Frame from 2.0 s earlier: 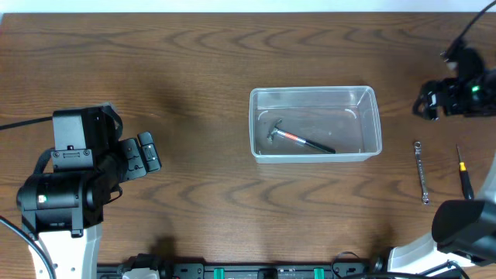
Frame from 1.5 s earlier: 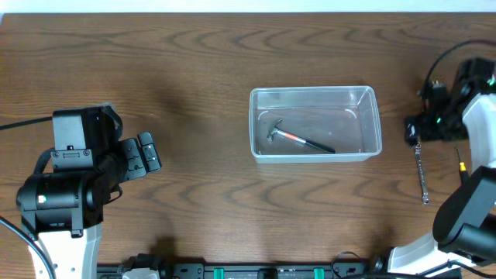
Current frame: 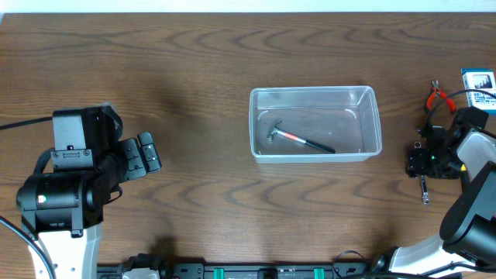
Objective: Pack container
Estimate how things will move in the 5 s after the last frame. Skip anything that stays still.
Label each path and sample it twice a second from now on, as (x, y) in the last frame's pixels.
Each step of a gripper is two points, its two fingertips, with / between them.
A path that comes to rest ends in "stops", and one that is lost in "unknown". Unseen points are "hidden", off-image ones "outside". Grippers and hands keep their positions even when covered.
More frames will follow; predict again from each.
silver wrench: (421, 172) (423, 169) (426, 167) (400, 147) (354, 116) (327, 112) (314, 126) (310, 132) stops
right gripper: (412, 167)/(427, 165) (416, 164)/(429, 163) (421, 162)/(430, 162) (397, 145)/(403, 143) (352, 118)/(357, 112) (328, 116)/(331, 108) (316, 130)/(319, 122) (308, 115)/(315, 101) (389, 88)/(389, 112) (410, 85)/(421, 96) (424, 83)/(445, 84)

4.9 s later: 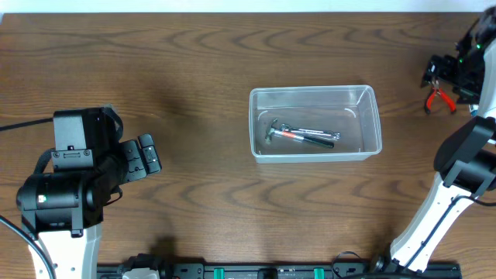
red-handled pliers: (439, 97) (439, 97) (439, 97) (439, 97) (439, 97) (439, 97) (439, 97) (440, 95) (450, 81) (453, 48) (343, 34)
right gripper: (425, 83)/(445, 84) (421, 83)/(444, 86) (416, 83)/(443, 87) (414, 84)/(443, 90) (412, 87)/(443, 92) (410, 89)/(444, 94) (416, 93)/(446, 95) (426, 93)/(447, 93) (437, 80)/(457, 80) (441, 52)/(459, 49) (340, 43)/(353, 31)

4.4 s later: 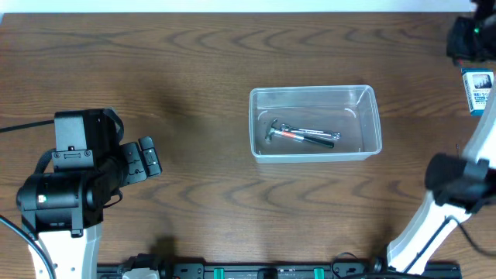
red-handled pliers: (467, 50) (358, 36) (308, 82) (304, 126) (307, 135) (310, 137) stops
right gripper: (455, 53)/(474, 51) (354, 44)/(367, 33) (305, 90)/(315, 77) (300, 133)/(309, 119) (306, 119)/(314, 117) (312, 93)/(319, 103) (342, 72)/(346, 94) (444, 81)/(437, 108) (445, 117)/(441, 144) (440, 116)/(442, 139) (442, 136)/(451, 149)

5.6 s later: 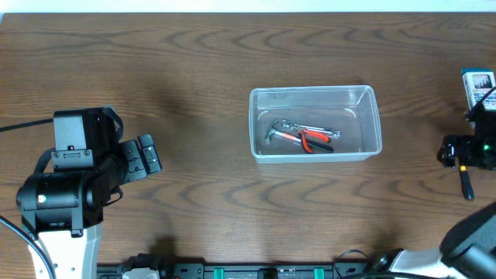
right gripper: (443, 160)/(463, 160) (452, 165)/(469, 164) (455, 172)/(471, 170) (457, 174)/(472, 173) (456, 174)/(471, 173) (453, 176)/(470, 174) (451, 177)/(470, 175) (451, 177)/(470, 175) (450, 178)/(470, 175) (448, 179)/(470, 176) (454, 177)/(468, 174)

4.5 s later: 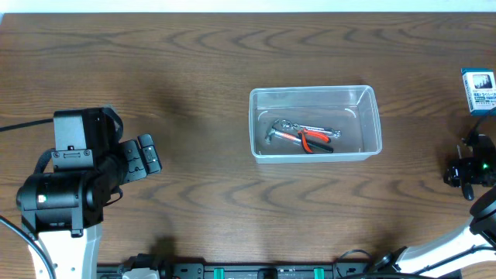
black and yellow screwdriver: (464, 174) (463, 173) (461, 173) (460, 159) (442, 103) (355, 78) (332, 98) (325, 116) (323, 121) (323, 127) (327, 134)
right gripper: (448, 179)/(470, 176) (454, 177)/(468, 174) (456, 173)/(466, 171) (456, 159)/(465, 157) (438, 105)/(447, 102) (352, 82)/(358, 76) (332, 103)/(337, 96) (328, 122)/(332, 115) (328, 127)/(331, 120) (327, 133)/(330, 126) (326, 136)/(331, 125)

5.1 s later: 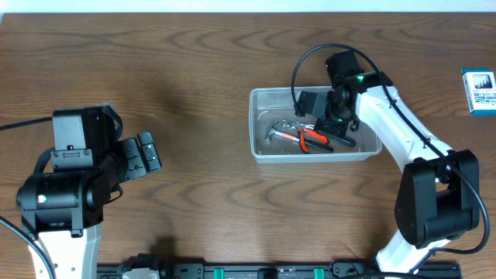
right gripper: (325, 136)/(331, 124) (370, 118)/(379, 111) (414, 100)/(427, 97) (459, 82)/(474, 84) (463, 83)/(478, 85) (464, 91)/(483, 90) (467, 101)/(488, 99) (472, 94)/(491, 92) (482, 81)/(494, 82) (478, 81)/(493, 81) (472, 86)/(491, 85)

